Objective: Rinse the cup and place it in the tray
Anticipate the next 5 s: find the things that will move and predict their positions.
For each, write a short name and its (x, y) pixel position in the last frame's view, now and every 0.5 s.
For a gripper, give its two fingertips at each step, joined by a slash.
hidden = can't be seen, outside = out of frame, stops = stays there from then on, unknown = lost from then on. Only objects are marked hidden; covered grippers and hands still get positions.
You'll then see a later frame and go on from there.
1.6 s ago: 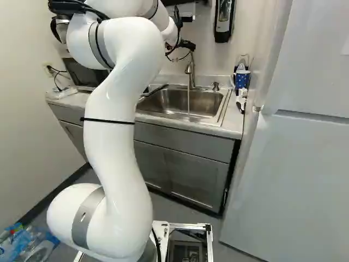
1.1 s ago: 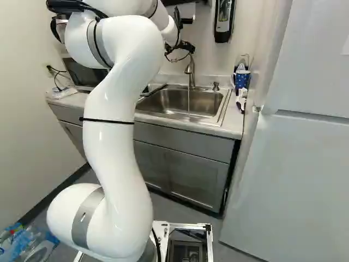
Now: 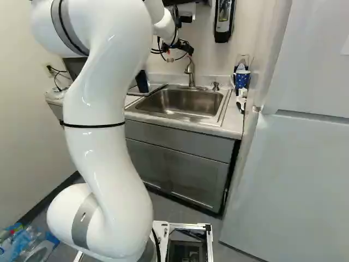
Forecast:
black two-finger gripper: (169, 53)/(191, 56) (172, 55)/(195, 58) (173, 58)/(197, 61) (173, 64)/(199, 67) (174, 69)/(200, 71) (174, 74)/(201, 75) stops

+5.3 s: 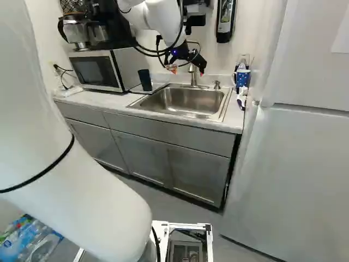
metal faucet handle: (193, 58) hidden hidden hidden (207, 57) stops
black two-finger gripper: (174, 74)/(201, 75) (174, 74)/(201, 75) (174, 74)/(201, 75) (174, 74)/(201, 75) (174, 74)/(201, 75) (174, 74)/(201, 76) (174, 75)/(201, 77) (173, 79)/(199, 81) (169, 86)/(196, 88) (164, 94)/(191, 97) (158, 104)/(185, 107)

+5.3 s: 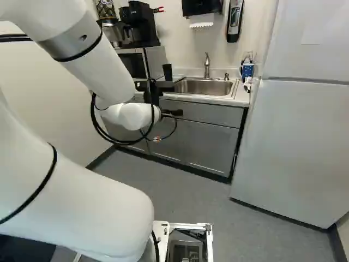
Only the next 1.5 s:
black two-finger gripper: (155, 110)/(182, 113) (151, 116)/(178, 120) (147, 120)/(175, 124) (146, 122)/(173, 126)

